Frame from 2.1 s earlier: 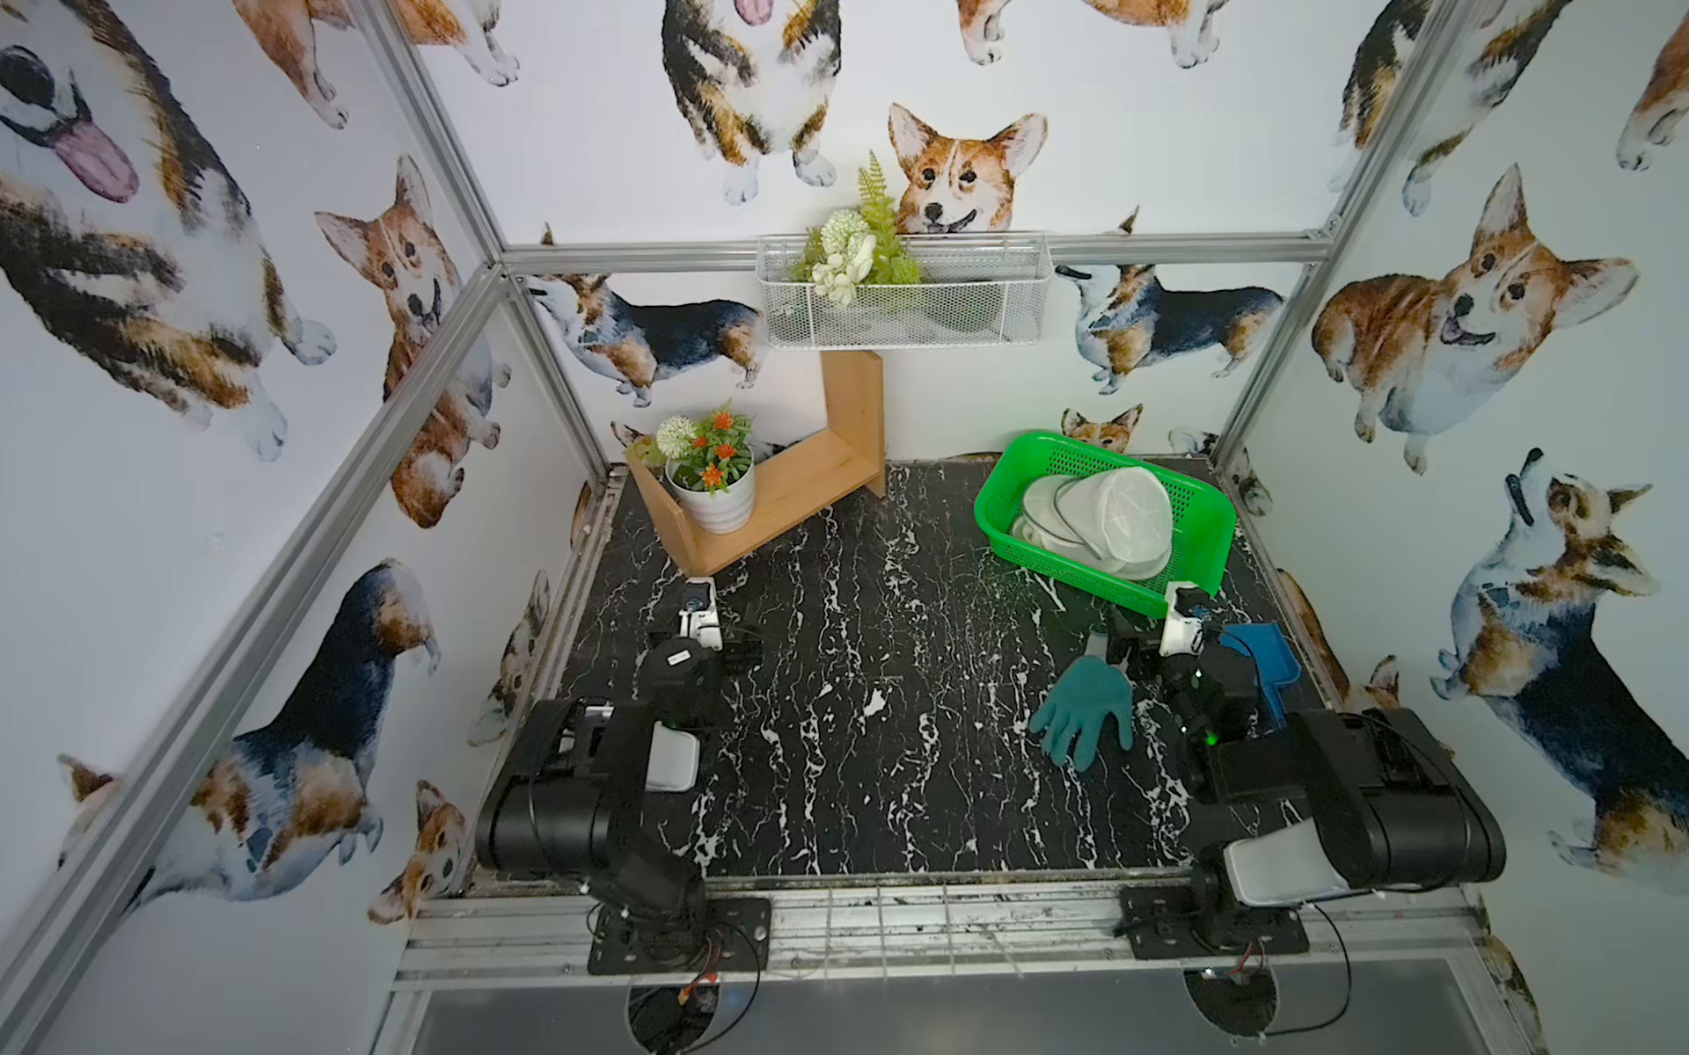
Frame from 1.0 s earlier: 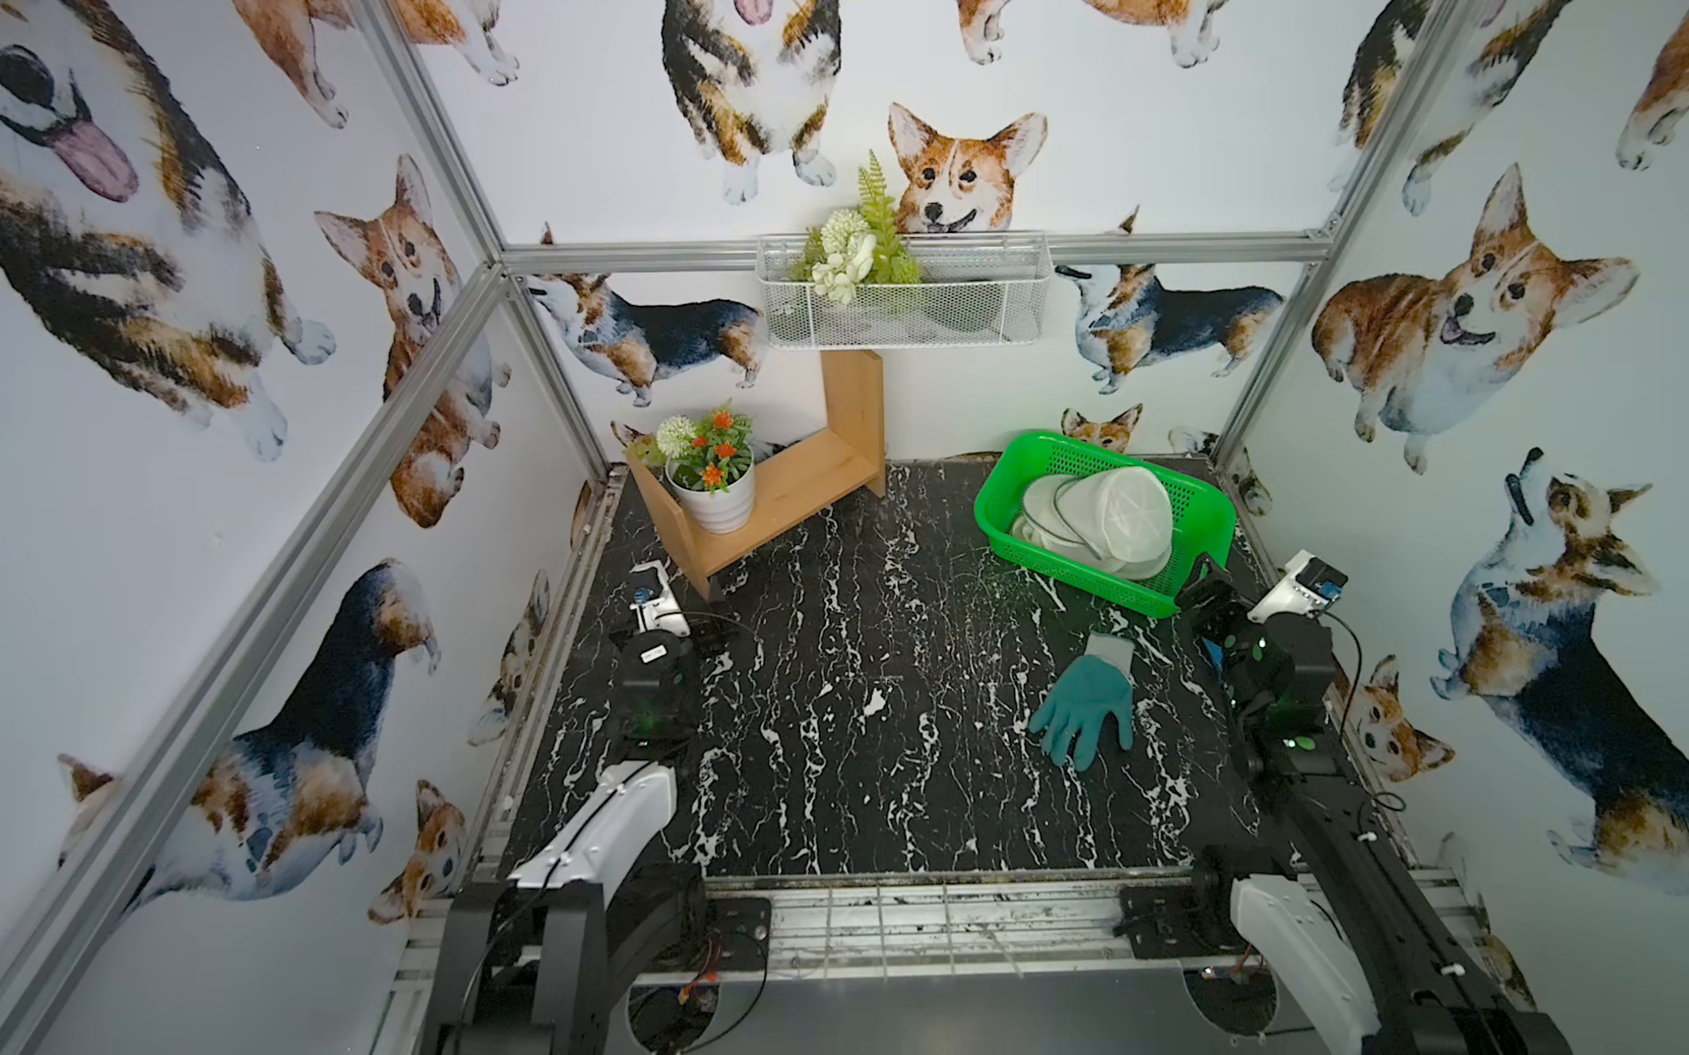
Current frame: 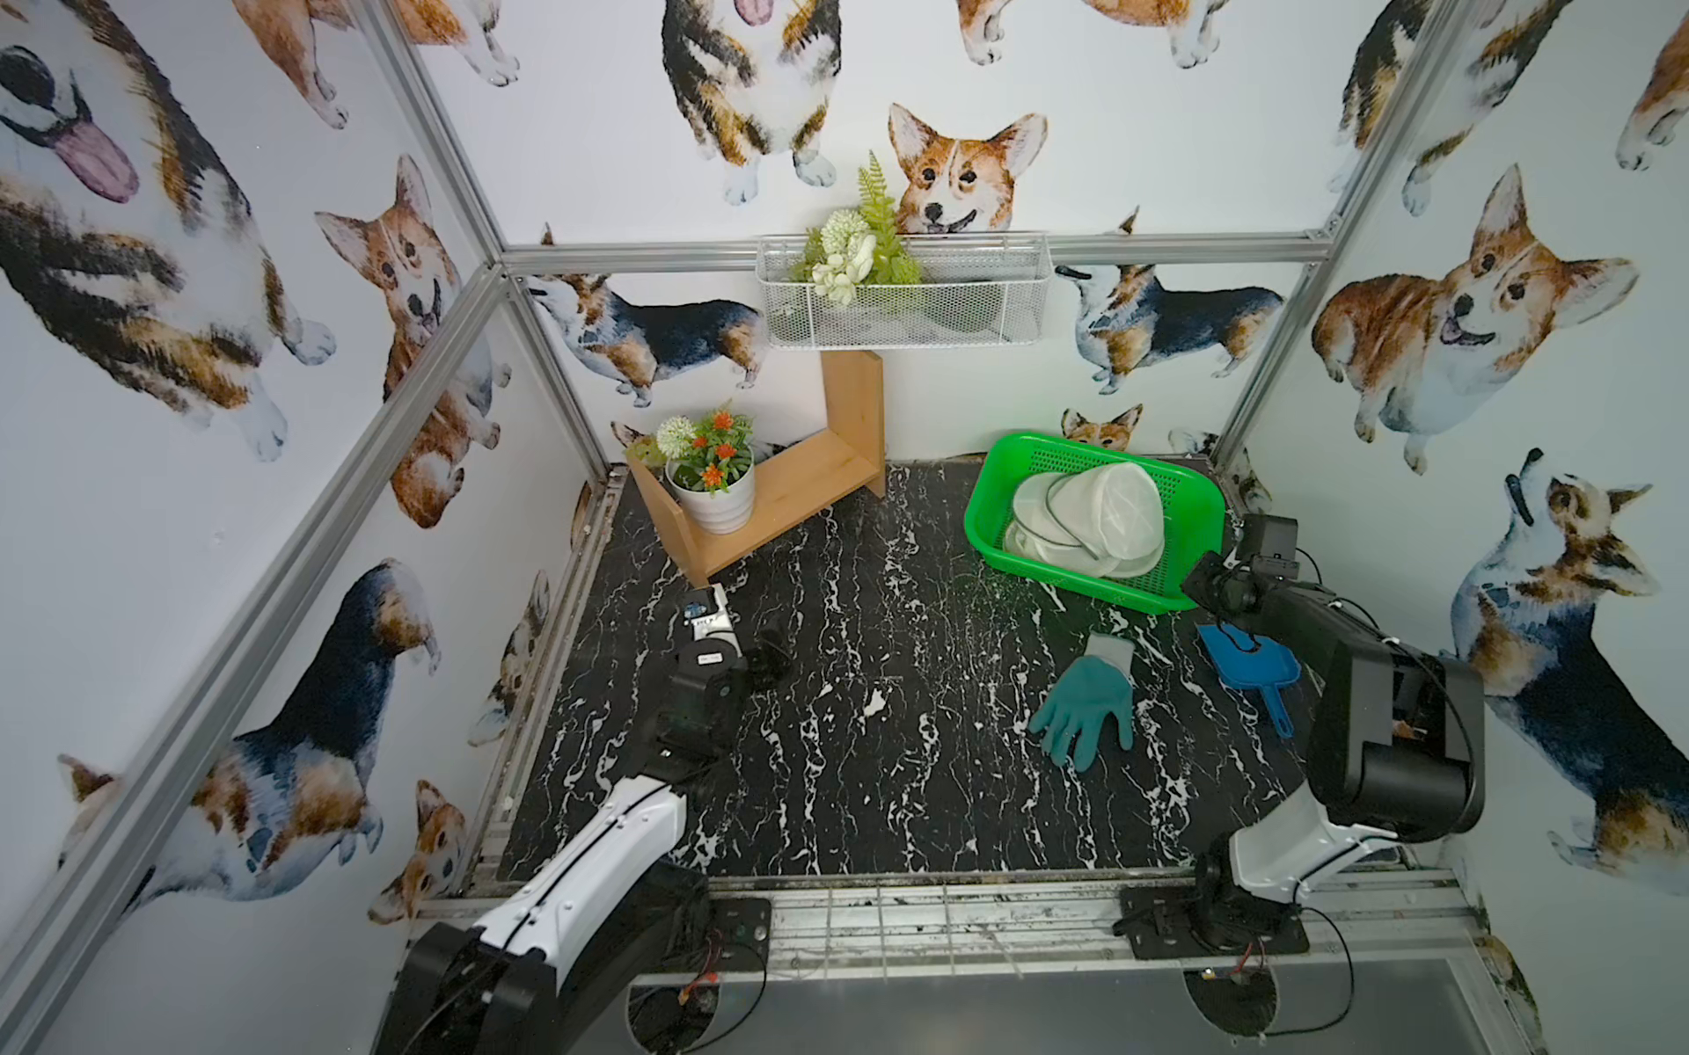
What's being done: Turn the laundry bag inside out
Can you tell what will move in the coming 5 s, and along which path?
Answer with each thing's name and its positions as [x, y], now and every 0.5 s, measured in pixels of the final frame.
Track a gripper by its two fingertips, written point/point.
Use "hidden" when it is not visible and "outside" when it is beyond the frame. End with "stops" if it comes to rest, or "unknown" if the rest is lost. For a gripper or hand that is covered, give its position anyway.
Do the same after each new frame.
white mesh laundry bag: [1095, 514] [1037, 520] [1007, 525] [1006, 525] [1008, 523] [1002, 516] [994, 495] [995, 480] [989, 495] [983, 510] [980, 531]
green plastic basket: [1095, 520] [1040, 522] stops
flat round white mesh bag: [1077, 533] [1024, 538] [1008, 546] stops
robot's left gripper: [720, 632]/[776, 618] [767, 601]/[824, 597] [779, 585]/[836, 576] [771, 590]/[824, 571] [760, 599]/[813, 577] [752, 595]/[804, 574] [754, 564]/[807, 549] [775, 480]/[833, 481] [835, 391]/[900, 418] [904, 391]/[966, 439] [892, 402]/[945, 452]
robot's right gripper: [1196, 582]/[1205, 588] [1155, 562]/[1161, 565] [1145, 524]/[1190, 539] [982, 517]/[1018, 506] [946, 527]/[976, 514] [967, 519]/[967, 518] [991, 459]/[993, 459] [1053, 385]/[1054, 385] [1040, 354]/[1042, 353] [990, 385]/[992, 384] [984, 430]/[985, 428]

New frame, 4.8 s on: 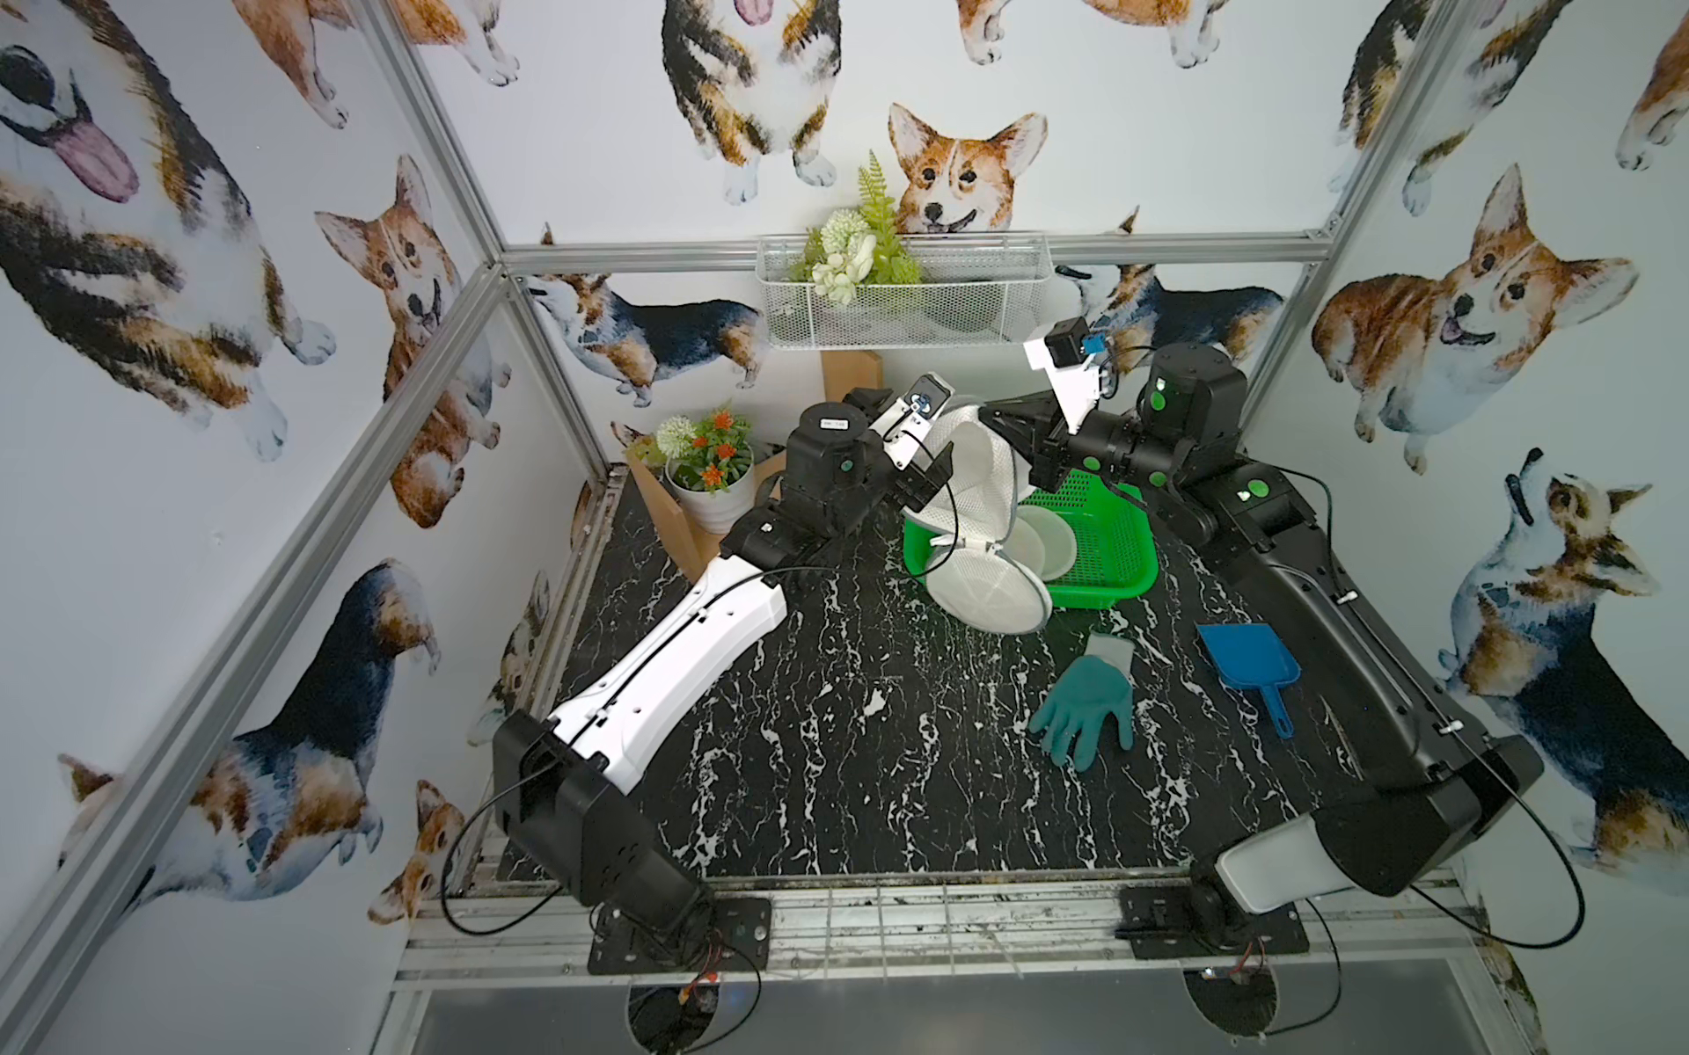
white mesh laundry bag: [979, 520] [982, 547] [986, 574] [977, 580] [966, 586] [958, 556] [966, 538] [964, 534] [974, 538] [974, 547] [975, 560]
robot's left gripper: [892, 395]/[950, 443] [913, 424]/[950, 479] [945, 454]/[966, 514] [948, 478]/[960, 515] [953, 497]/[953, 499] [946, 483]/[947, 485] [944, 466]/[945, 468] [942, 462]/[943, 464] [940, 471]/[941, 473] [946, 506]/[947, 509] [939, 507]/[941, 509]
robot's right gripper: [982, 412]/[983, 411] [979, 461]/[980, 459] [968, 503]/[968, 501] [975, 515]/[975, 513] [982, 510]/[982, 507] [997, 499]/[1027, 455] [997, 509]/[1025, 485] [989, 494]/[1013, 475] [1014, 461]/[1016, 460] [998, 451]/[999, 450] [1008, 497]/[1028, 489]

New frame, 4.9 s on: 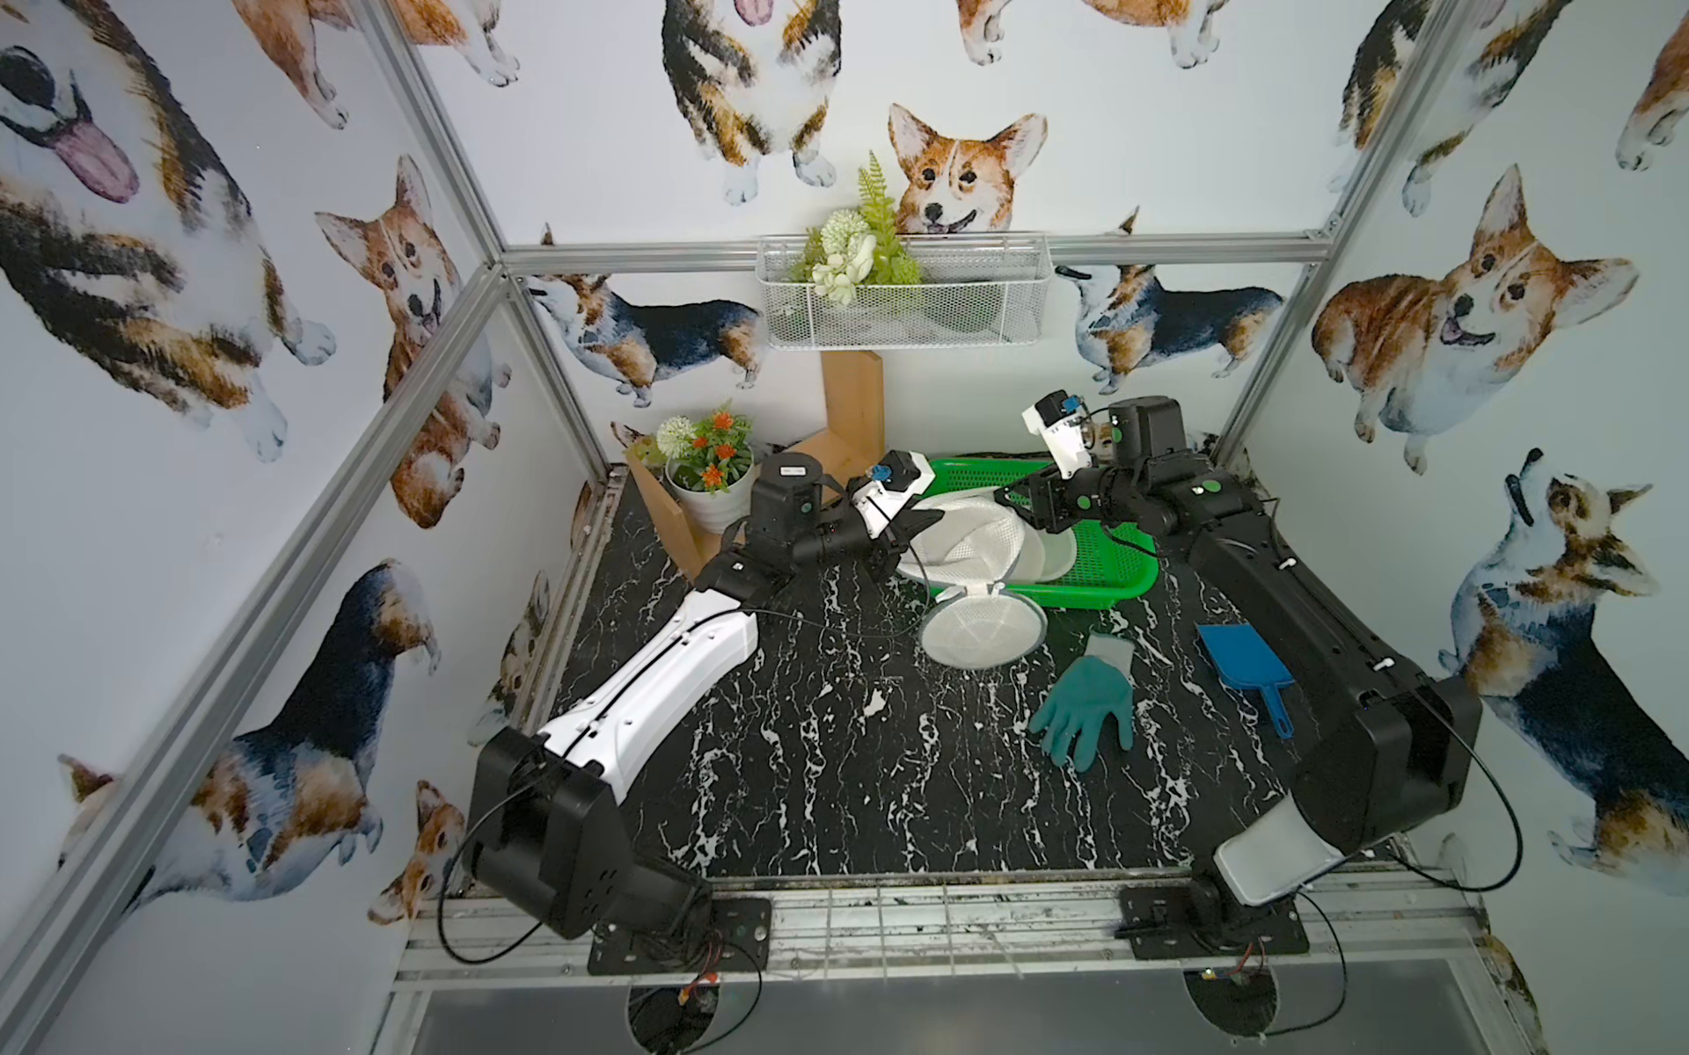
white mesh laundry bag: [974, 567] [986, 514] [987, 490] [986, 485] [991, 485] [992, 489] [984, 498] [985, 536] [984, 568] [975, 582] [972, 587]
robot's left gripper: [938, 508]/[939, 510] [941, 473]/[942, 475] [942, 460]/[944, 462] [939, 456]/[941, 457] [943, 457]/[945, 458] [957, 462]/[958, 463] [951, 450]/[953, 452] [964, 493]/[965, 495] [972, 523]/[973, 525] [968, 528]/[970, 532] [921, 508]/[942, 539]
robot's right gripper: [1000, 495]/[1017, 487] [1052, 511]/[1075, 517] [1097, 443]/[1118, 452] [1050, 438]/[1058, 445] [1042, 445]/[1043, 446] [1057, 495]/[1057, 496] [1115, 448]/[1143, 450] [1039, 484]/[1059, 456] [1013, 532]/[1024, 506] [1008, 548]/[1008, 547] [1010, 559]/[1010, 556]

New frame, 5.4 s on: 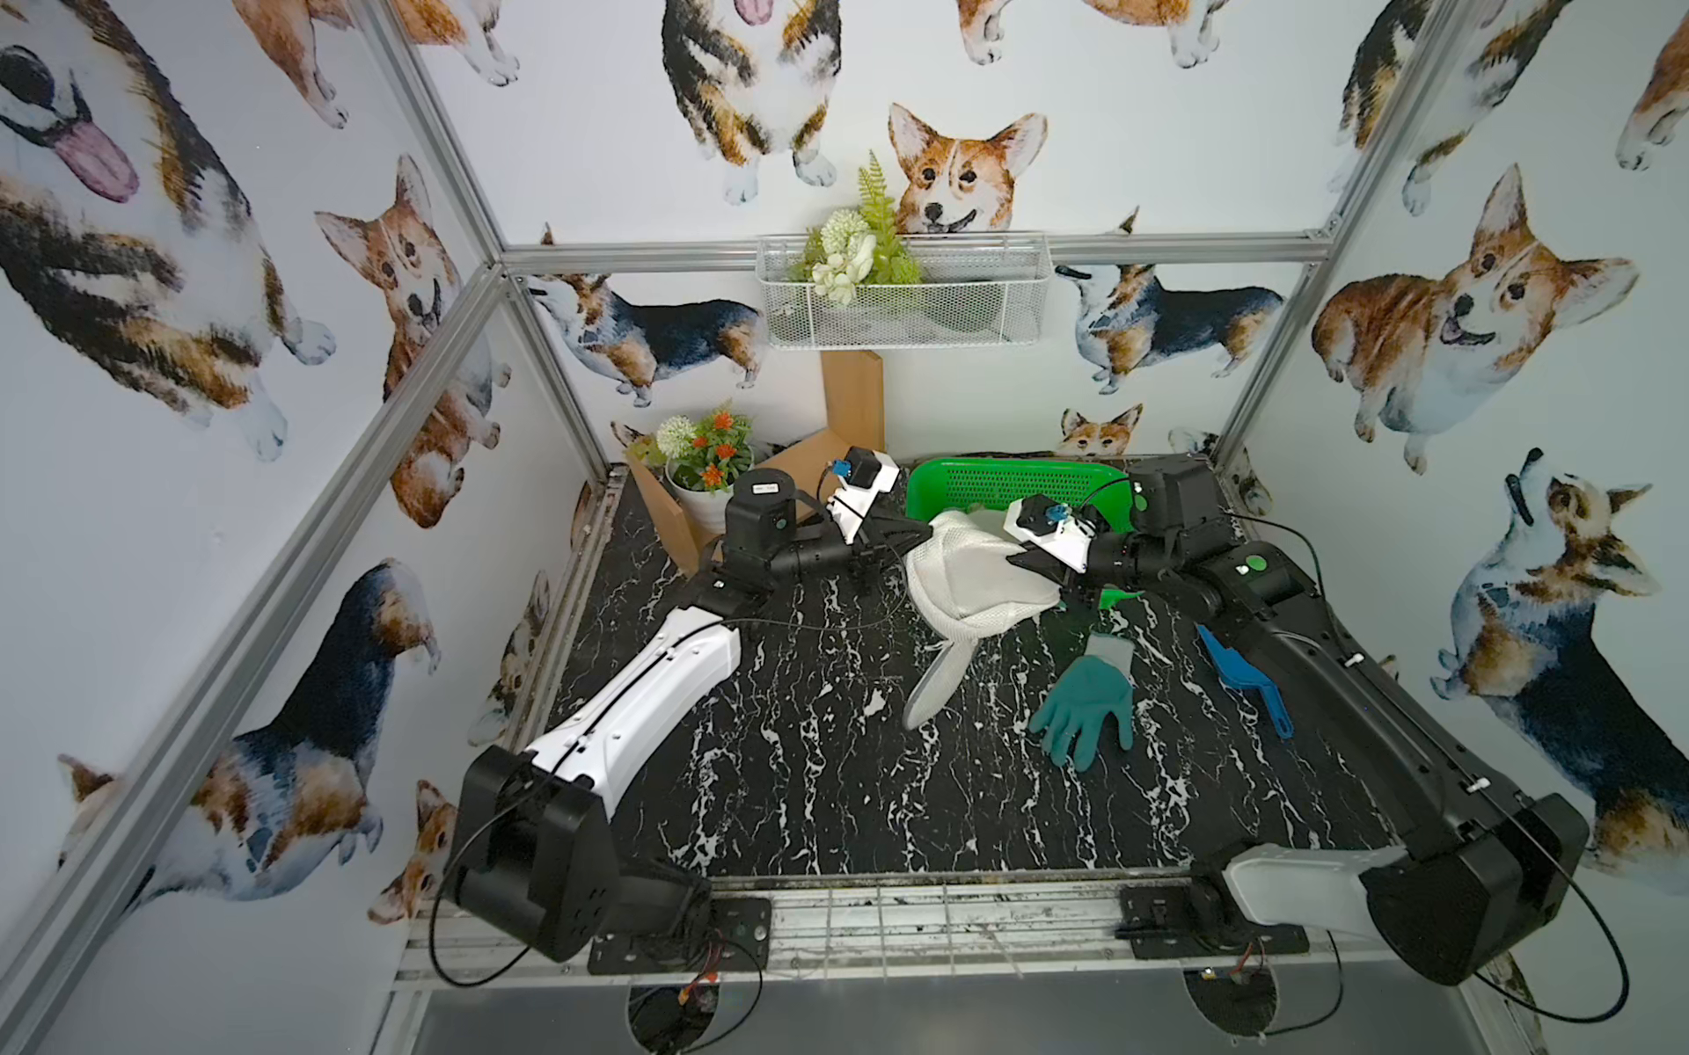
white mesh laundry bag: [974, 588] [974, 579] [967, 554] [953, 524] [941, 514] [939, 503] [937, 493] [944, 491] [943, 496] [919, 498] [898, 488]
robot's left gripper: [928, 528]/[929, 530] [908, 492]/[910, 493] [878, 491]/[905, 506] [832, 489]/[870, 511] [889, 525]/[904, 543] [870, 510]/[871, 512] [902, 499]/[904, 501] [860, 483]/[906, 505] [851, 474]/[897, 492] [892, 480]/[903, 482] [873, 458]/[874, 457]
robot's right gripper: [1010, 559]/[1011, 556] [1016, 556]/[1016, 553] [1009, 511]/[1010, 508] [1008, 475]/[1009, 474] [1002, 473]/[1004, 472] [1018, 471]/[1019, 470] [984, 472]/[985, 471] [989, 460]/[990, 460] [993, 461]/[994, 461] [968, 472]/[969, 472] [1003, 464]/[1025, 452]

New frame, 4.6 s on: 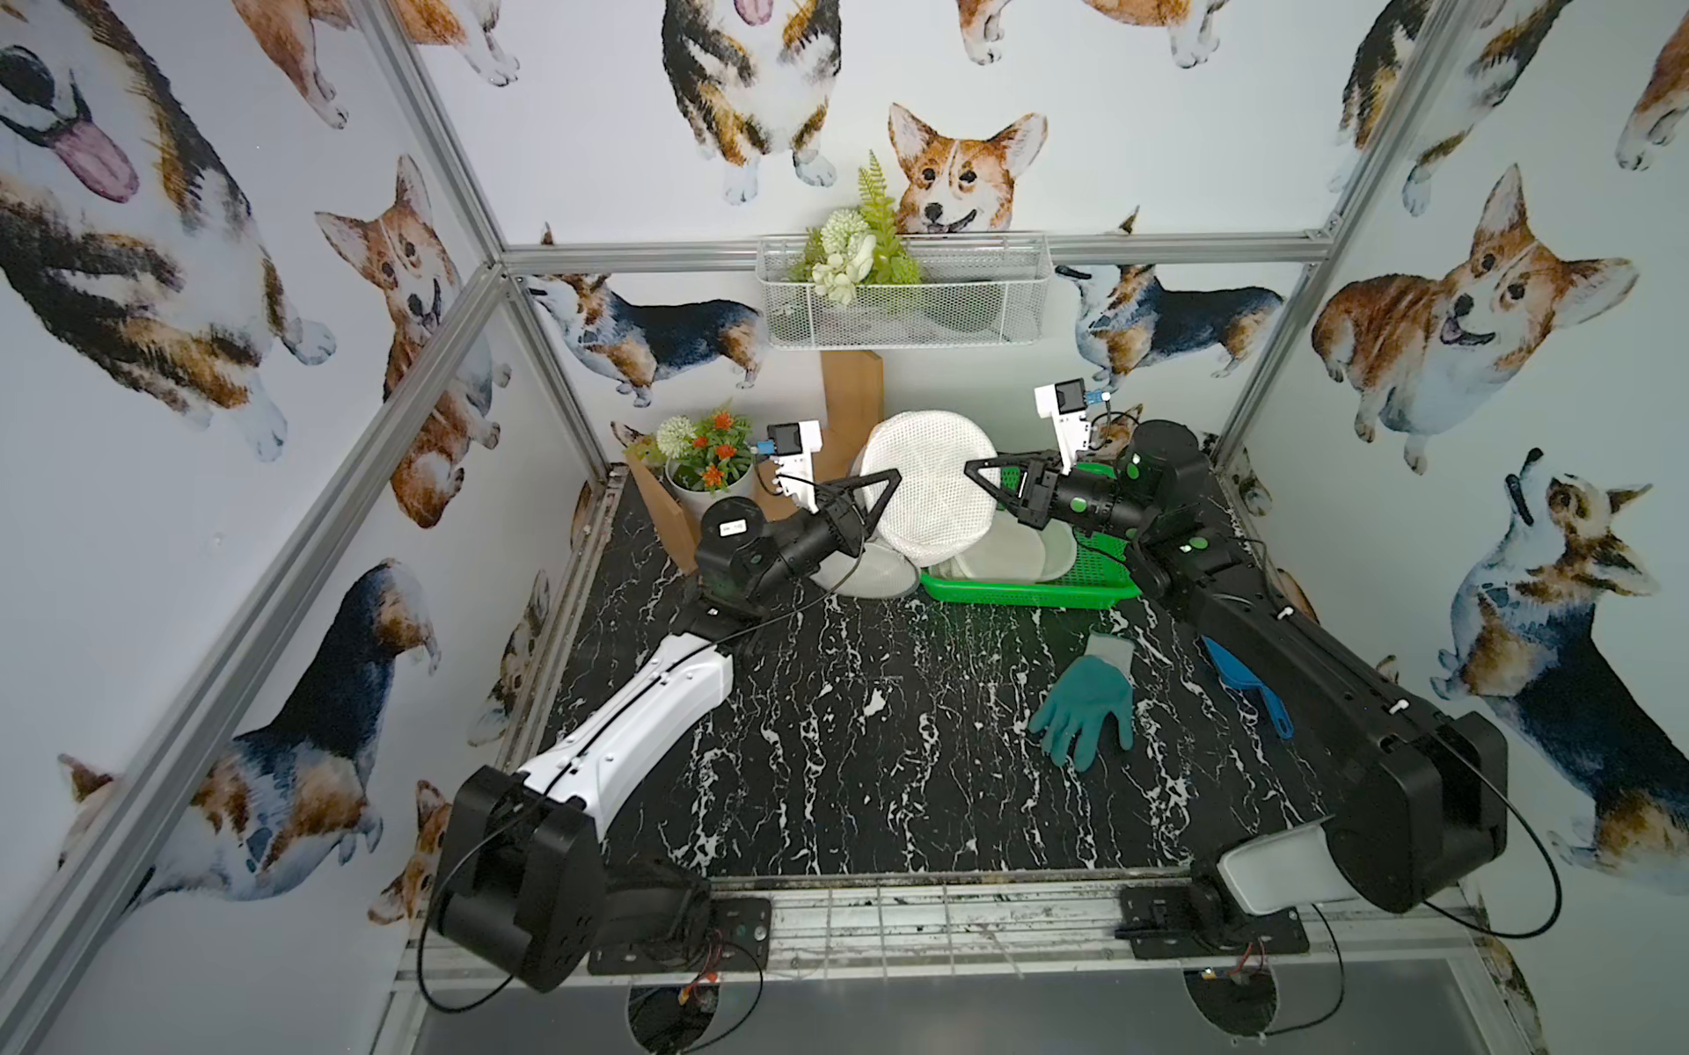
white mesh laundry bag: [913, 496] [892, 485] [890, 487] [883, 498] [896, 505] [892, 525] [895, 525] [895, 527] [920, 563] [945, 599] [947, 570]
robot's left gripper: [897, 475]/[897, 475] [864, 458]/[865, 456] [852, 459]/[852, 458] [843, 474]/[843, 472] [869, 474]/[869, 472] [854, 494]/[854, 492] [854, 495]/[854, 492] [854, 497]/[853, 494] [847, 508]/[847, 505] [729, 538]/[753, 500] [842, 551]/[875, 557]
robot's right gripper: [966, 469]/[969, 468] [1016, 498]/[1042, 478] [935, 540]/[955, 513] [931, 526]/[932, 525] [941, 542]/[943, 540] [976, 625]/[1004, 593] [929, 620]/[953, 588] [910, 604]/[921, 578] [913, 596]/[913, 594] [935, 550]/[935, 549] [945, 535]/[946, 534]

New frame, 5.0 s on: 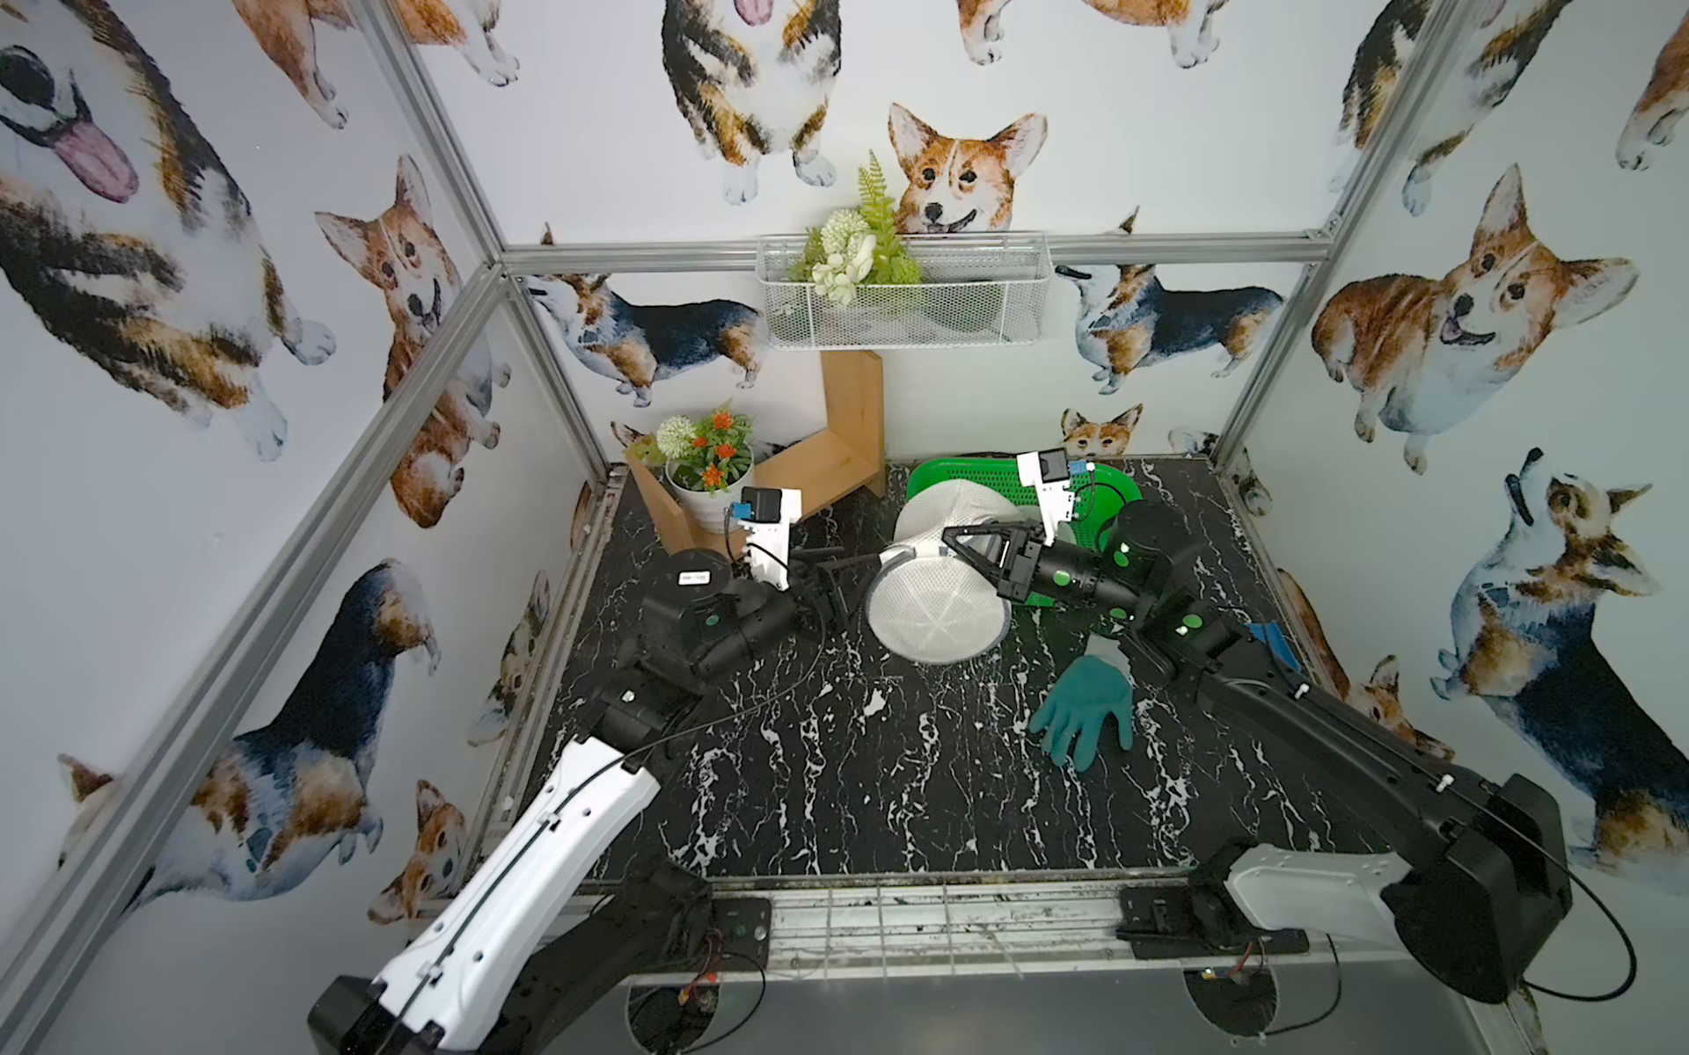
white mesh laundry bag: [947, 570] [945, 570] [939, 581] [934, 592] [931, 596] [926, 596] [928, 581] [931, 565] [938, 559] [937, 561] [920, 546]
robot's left gripper: [842, 551]/[875, 557] [876, 547]/[897, 562] [897, 530]/[924, 575] [921, 561]/[929, 579] [921, 567]/[927, 579] [920, 559]/[922, 563] [920, 533]/[922, 535] [935, 528]/[938, 531] stops
robot's right gripper: [945, 535]/[946, 534] [944, 534]/[944, 534] [936, 541]/[937, 540] [924, 546]/[924, 545] [924, 546]/[924, 546] [950, 524]/[966, 513] [968, 554]/[980, 544] [941, 536]/[953, 524] [949, 533]/[966, 515] [969, 537]/[993, 512] [938, 540]/[963, 507]

